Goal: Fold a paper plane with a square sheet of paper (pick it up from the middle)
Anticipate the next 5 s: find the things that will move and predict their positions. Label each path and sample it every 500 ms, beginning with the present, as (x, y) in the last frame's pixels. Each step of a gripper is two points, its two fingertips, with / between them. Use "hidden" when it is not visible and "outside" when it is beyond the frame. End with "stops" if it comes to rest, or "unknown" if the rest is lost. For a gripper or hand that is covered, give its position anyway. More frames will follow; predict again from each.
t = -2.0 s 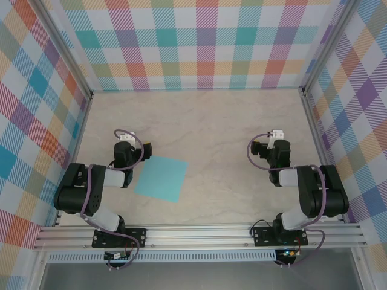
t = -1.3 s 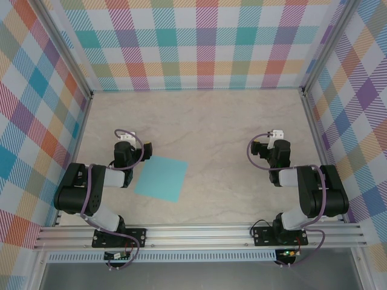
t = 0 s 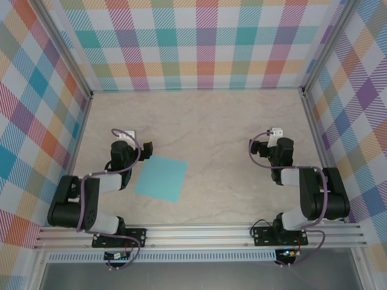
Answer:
light blue paper sheet: (161, 178) (161, 178) (161, 178) (161, 178) (161, 178) (161, 178) (177, 178) (196, 178) (207, 179) (212, 180) (213, 181)
robot's left gripper: (128, 142)/(148, 142) (107, 144)/(129, 141) (107, 155)/(129, 149) (114, 167)/(134, 158) (126, 175)/(144, 165) (127, 175)/(144, 163) (132, 175)/(148, 163) (157, 177)/(170, 171) (192, 174)/(201, 171) (197, 175)/(204, 173) (197, 175)/(204, 173)
robot's right gripper: (253, 139)/(273, 138) (259, 137)/(279, 141) (245, 149)/(258, 160) (225, 164)/(238, 173) (183, 177)/(200, 181) (158, 180)/(175, 182) (166, 183)/(183, 183) (198, 174)/(214, 177) (214, 176)/(228, 182) (223, 167)/(236, 175) (223, 159)/(235, 166)

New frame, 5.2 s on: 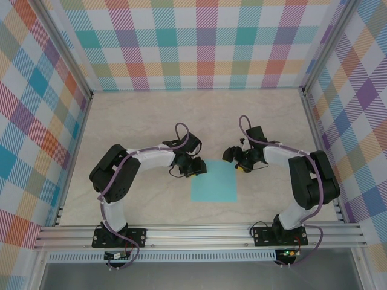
light blue paper sheet: (213, 181) (213, 181) (212, 179) (213, 179) (210, 180) (207, 180) stops
robot's left gripper: (198, 174)/(204, 173) (198, 174)/(205, 173) (199, 174)/(205, 173) (199, 174)/(205, 173) (201, 173)/(210, 170) (205, 170)/(216, 164) (207, 171)/(218, 164) (208, 171)/(218, 164) (212, 170)/(216, 166) (213, 169)/(213, 168) (201, 166)/(201, 166)
robot's right gripper: (223, 160)/(234, 167) (221, 163)/(231, 169) (218, 166)/(229, 174) (219, 170)/(228, 179) (216, 164)/(225, 172) (211, 162)/(221, 170) (208, 161)/(218, 170) (207, 161)/(217, 170) (205, 164)/(216, 172) (205, 164)/(216, 172) (213, 165)/(224, 172)

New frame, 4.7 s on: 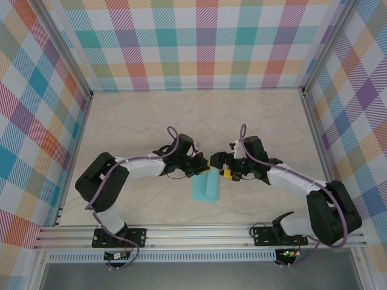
robot's left gripper: (210, 168)/(210, 168) (198, 169)/(198, 169) (196, 172)/(196, 172) (195, 174)/(195, 174) (192, 177)/(196, 175) (190, 178)/(195, 176) (192, 176)/(195, 174) (193, 175)/(194, 175) (193, 176)/(193, 176) stops
robot's right gripper: (208, 164)/(219, 173) (213, 170)/(222, 175) (208, 174)/(215, 177) (208, 177)/(217, 180) (208, 178)/(217, 182) (207, 177)/(217, 181) (207, 177)/(217, 181) (207, 177)/(217, 181) (207, 176)/(217, 181) (208, 174)/(219, 179) (210, 171)/(221, 175)

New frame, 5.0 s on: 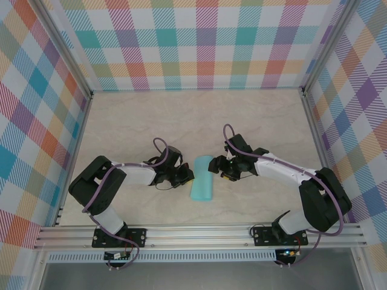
robot's right gripper: (210, 171)/(221, 175) (211, 172)/(221, 176) (211, 172)/(221, 177) (211, 172)/(221, 177) (211, 172)/(220, 176) (206, 172)/(210, 174) (203, 174)/(207, 176) (206, 180)/(210, 182) (206, 177)/(210, 180) (207, 187)/(212, 189) (205, 188)/(210, 190)

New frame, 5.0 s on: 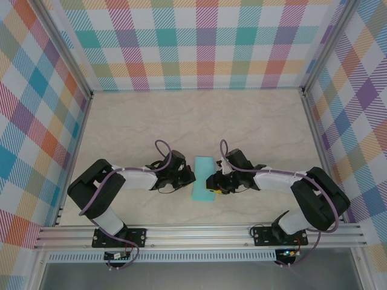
robot's right gripper: (205, 188)/(210, 190) (207, 193)/(212, 195) (206, 198)/(212, 200) (207, 179)/(213, 181) (208, 179)/(213, 181) (206, 170)/(211, 172) (208, 172)/(214, 175) (207, 165)/(213, 168) (207, 164)/(213, 167) (208, 162)/(213, 165) (207, 156)/(212, 159)

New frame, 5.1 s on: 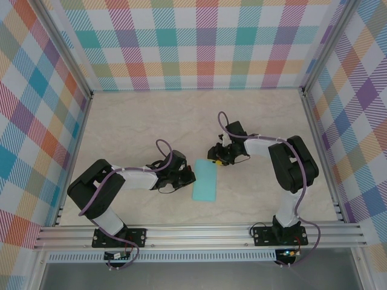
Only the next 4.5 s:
robot's right gripper: (208, 159)/(213, 161) (208, 159)/(213, 161) (207, 158)/(212, 160) (207, 155)/(212, 158) (208, 157)/(213, 160) (206, 167)/(211, 170) (207, 171)/(212, 174) (205, 185)/(211, 187) (203, 189)/(209, 191) (204, 196)/(211, 198)

